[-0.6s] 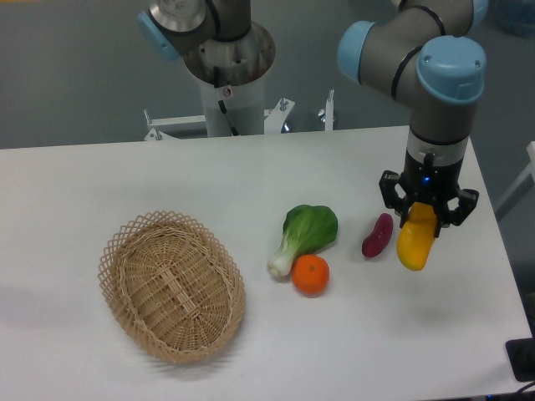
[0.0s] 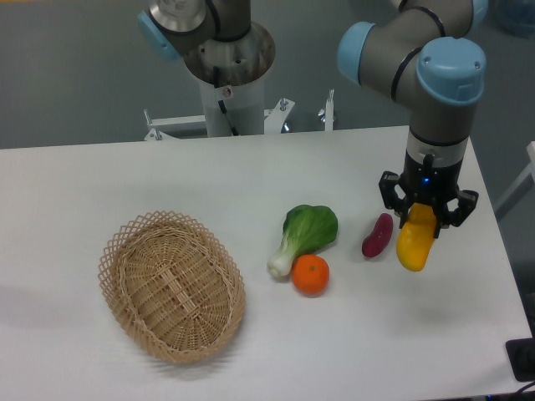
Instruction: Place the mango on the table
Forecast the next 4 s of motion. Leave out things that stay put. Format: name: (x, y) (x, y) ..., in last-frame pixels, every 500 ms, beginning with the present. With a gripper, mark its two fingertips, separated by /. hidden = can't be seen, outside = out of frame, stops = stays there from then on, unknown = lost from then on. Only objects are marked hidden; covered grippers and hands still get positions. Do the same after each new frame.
yellow mango: (417, 236) (413, 266) (408, 297) (400, 316) (388, 321) (376, 326) (372, 327) stops
gripper: (430, 233)/(409, 227) (431, 241)/(410, 235) (428, 276)/(408, 271) (408, 317)/(388, 313) (384, 322)/(366, 318) (388, 322)/(358, 314) (409, 318)/(360, 307) (436, 284)/(384, 272) (446, 240)/(397, 220)

